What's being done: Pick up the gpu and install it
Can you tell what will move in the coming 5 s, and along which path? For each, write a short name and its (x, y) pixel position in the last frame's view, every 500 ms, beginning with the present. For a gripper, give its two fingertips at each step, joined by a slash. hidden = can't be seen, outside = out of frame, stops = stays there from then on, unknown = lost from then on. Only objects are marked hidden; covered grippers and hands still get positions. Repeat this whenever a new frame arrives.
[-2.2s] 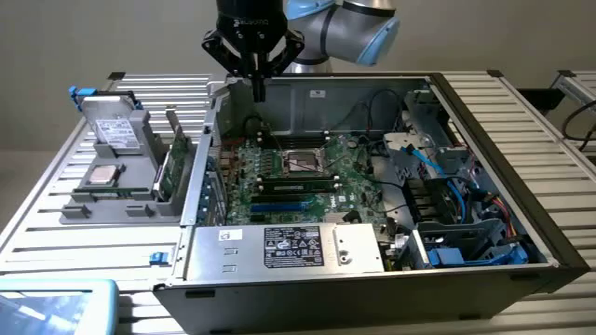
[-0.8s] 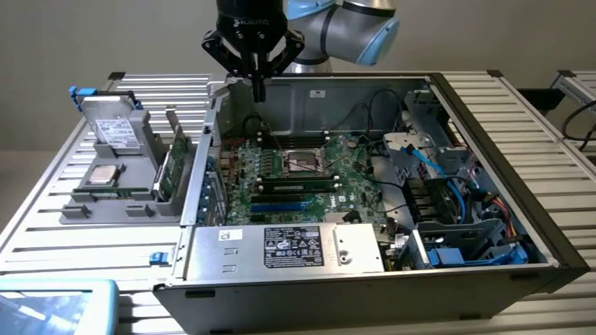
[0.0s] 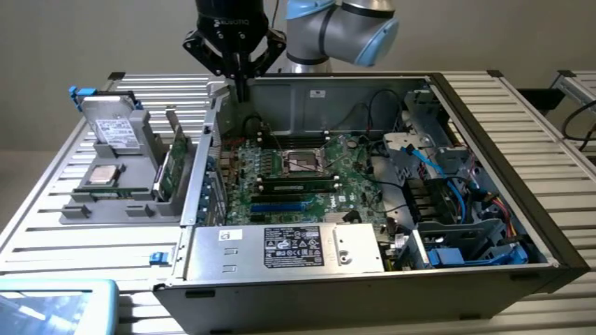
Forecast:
gripper: (245, 97)/(243, 97) (229, 97)/(228, 97) (214, 98)/(212, 98) (198, 98)/(196, 98) (184, 99)/(183, 99) (175, 98)/(174, 98) (167, 97)/(166, 97) (158, 96)/(156, 96) (150, 96)/(149, 95) stops

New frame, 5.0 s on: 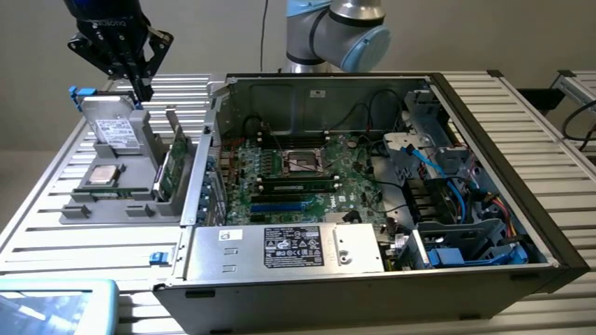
gripper: (146, 96)/(145, 96) (146, 96)/(145, 96) (147, 96)/(144, 96) (153, 96)/(138, 96) (152, 98)/(133, 98) (147, 102)/(128, 102) (147, 108)/(128, 108) (148, 114)/(129, 114) (150, 120)/(130, 120) (153, 125)/(130, 125) (156, 130)/(133, 130)

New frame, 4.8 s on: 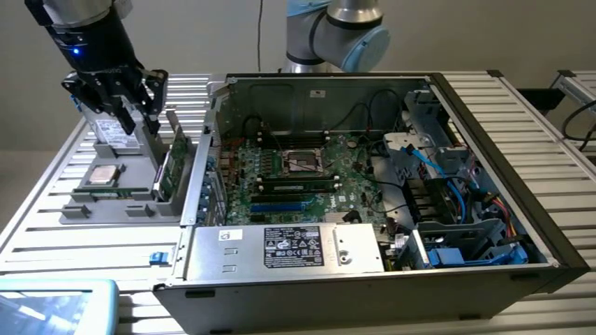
gripper: (154, 128)/(131, 128) (161, 133)/(138, 133) (163, 137)/(140, 137) (163, 141)/(141, 141) (162, 145)/(140, 145) (163, 149)/(141, 149) (165, 152)/(143, 151) (166, 151)/(145, 151) (167, 154)/(146, 154) (168, 157)/(148, 157) (170, 158)/(150, 158)

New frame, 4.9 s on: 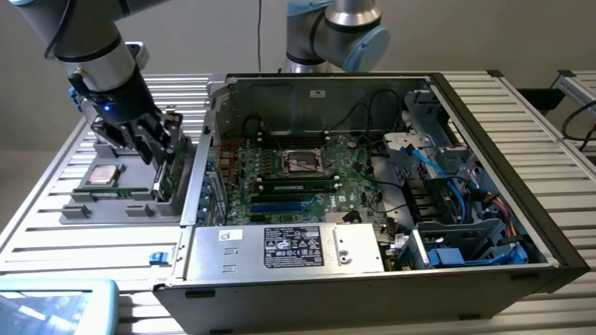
gripper: (170, 158)/(149, 158) (172, 159)/(151, 159) (173, 161)/(153, 161) (174, 163)/(155, 164) (176, 164)/(156, 164) (176, 164)/(157, 165) (177, 165)/(157, 165) (177, 165)/(158, 166) (178, 166)/(158, 166) (174, 166)/(162, 167) (173, 167)/(163, 167)

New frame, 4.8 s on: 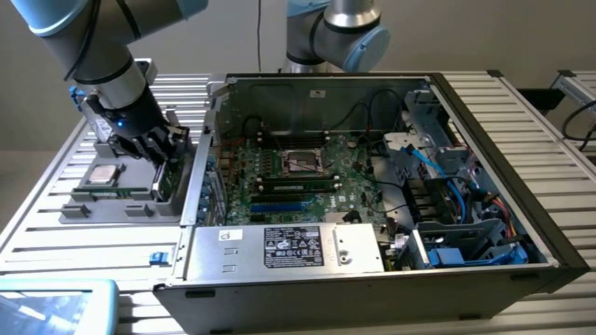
green graphics card: (171, 166) (168, 160) (165, 155) (162, 150) (159, 144) (155, 137) (150, 127) (147, 118) (147, 109) (148, 100) (159, 98)
gripper: (173, 167)/(163, 167) (173, 166)/(163, 167) (170, 160)/(160, 160) (166, 151)/(156, 151) (162, 144)/(151, 144) (157, 136)/(147, 136) (153, 127)/(141, 127) (150, 118)/(138, 118) (148, 107)/(136, 107) (152, 96)/(139, 96) (163, 85)/(149, 85)

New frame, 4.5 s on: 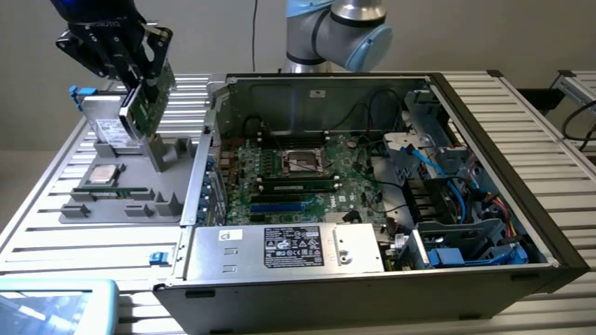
green graphics card: (148, 100) (159, 98) (170, 95) (181, 92) (192, 90) (205, 91) (220, 92) (237, 93) (254, 94) (272, 93) (291, 92)
gripper: (152, 96)/(139, 96) (163, 85)/(149, 85) (178, 82)/(164, 82) (191, 82)/(177, 82) (199, 82)/(185, 82) (213, 82)/(199, 81) (229, 82)/(215, 81) (246, 83)/(232, 82) (262, 84)/(248, 83) (279, 85)/(265, 84) (297, 86)/(283, 85)

